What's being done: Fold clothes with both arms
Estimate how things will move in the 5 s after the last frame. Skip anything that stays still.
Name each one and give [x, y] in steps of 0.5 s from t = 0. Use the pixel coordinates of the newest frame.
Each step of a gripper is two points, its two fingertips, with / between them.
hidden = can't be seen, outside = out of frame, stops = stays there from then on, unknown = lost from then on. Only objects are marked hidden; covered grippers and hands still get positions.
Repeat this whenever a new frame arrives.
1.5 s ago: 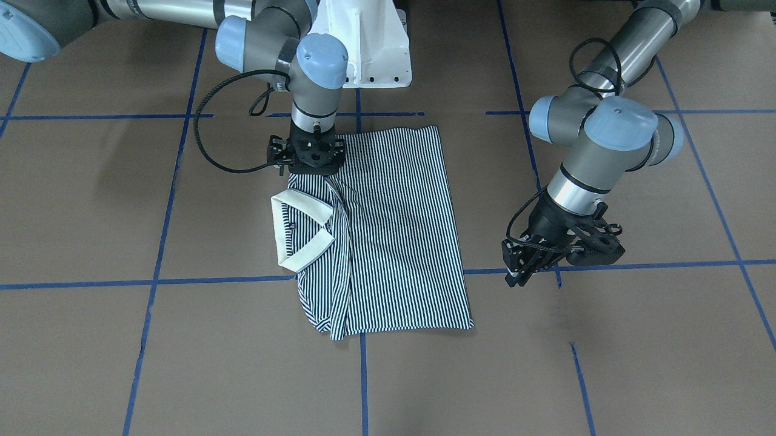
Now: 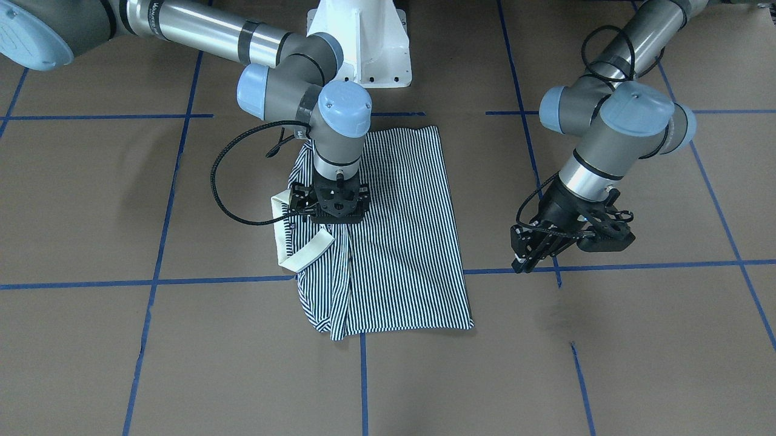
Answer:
robot's left gripper: [523, 274]/[514, 274] [523, 274]/[515, 274] [523, 273]/[514, 274] [522, 272]/[513, 272] [521, 267]/[512, 267] [518, 261]/[509, 262] stops
robot's right gripper: [349, 221]/[307, 221] [350, 221]/[308, 221] [334, 216]/[292, 217] [294, 220]/[251, 221] [289, 227]/[244, 227] [308, 213]/[263, 208] [316, 172]/[285, 156] [322, 160]/[298, 141] [323, 161]/[300, 143] [327, 165]/[306, 149] [317, 157]/[314, 154]

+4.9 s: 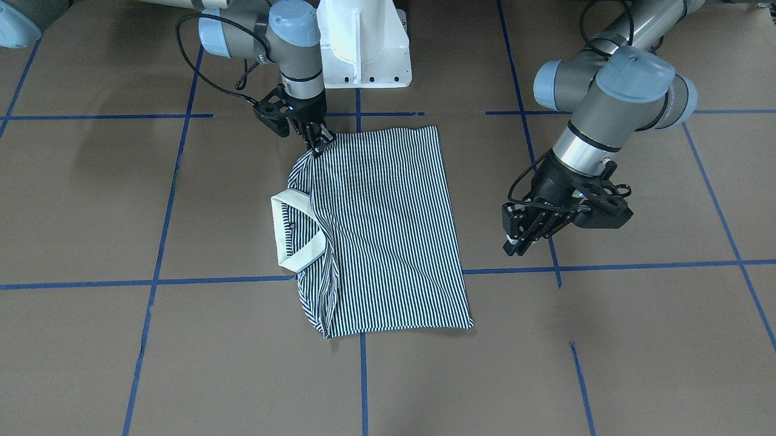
striped shirt with white collar: [376, 234] [374, 231] [371, 227] [370, 225] [370, 225] [370, 225] [370, 225] [369, 224] [368, 223] [360, 212] [352, 198]
robot's left gripper: [516, 257]/[506, 257] [509, 247]/[499, 247] [430, 155]/[419, 155] [418, 121]/[407, 124] [429, 125]/[416, 129] [431, 127]/[418, 132] [429, 123]/[416, 128] [425, 122]/[418, 125] [419, 121]/[419, 121] [416, 96]/[416, 96] [413, 90]/[412, 91]
robot's right gripper: [319, 158]/[314, 154] [311, 150]/[310, 149] [308, 141]/[307, 140] [309, 139]/[308, 138] [309, 139]/[308, 138] [308, 139]/[307, 138] [308, 139]/[306, 138] [307, 139]/[306, 138] [304, 139]/[302, 138] [303, 112]/[302, 111] [290, 101]/[289, 100]

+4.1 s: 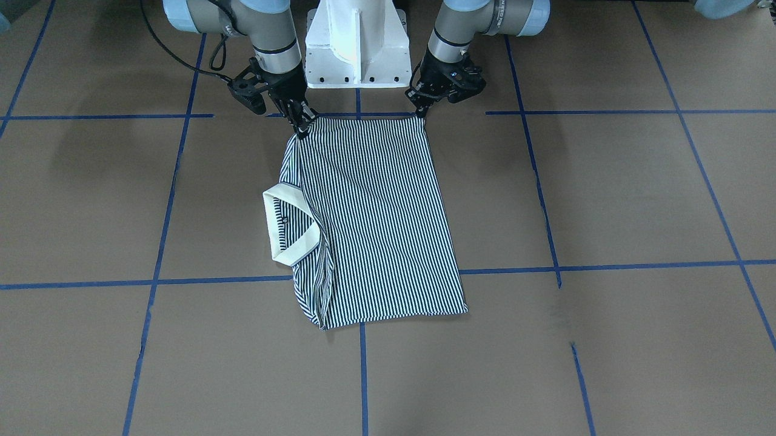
striped shirt with white collar: [367, 223] [359, 210] [351, 197] [348, 204] [347, 220] [347, 230] stops
robot's left gripper: [418, 119]/[418, 119] [416, 91]/[416, 91] [412, 98]/[412, 98] [428, 172]/[428, 172] [433, 214]/[433, 214] [442, 280]/[439, 280] [427, 270]/[426, 270] [398, 243]/[398, 243] [394, 236]/[393, 236] [394, 244]/[394, 244] [400, 275]/[399, 275]
robot's right gripper: [304, 138]/[303, 137] [302, 106]/[301, 105] [288, 106]/[286, 105] [282, 179]/[280, 177] [285, 240]/[284, 239] [284, 323]/[274, 307] [283, 327]/[258, 293] [311, 243]/[293, 229] [326, 223]/[326, 223] [326, 239]/[326, 239] [321, 285]/[321, 285]

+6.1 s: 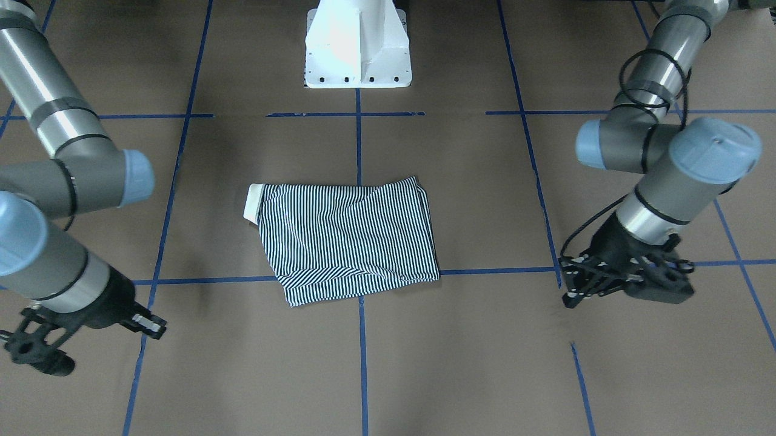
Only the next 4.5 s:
robot's left gripper: [562, 309]/[562, 309] [723, 304]/[723, 304] outside outside outside outside stops
robot's right gripper: [168, 336]/[165, 335] [15, 326]/outside outside outside outside outside outside outside outside outside

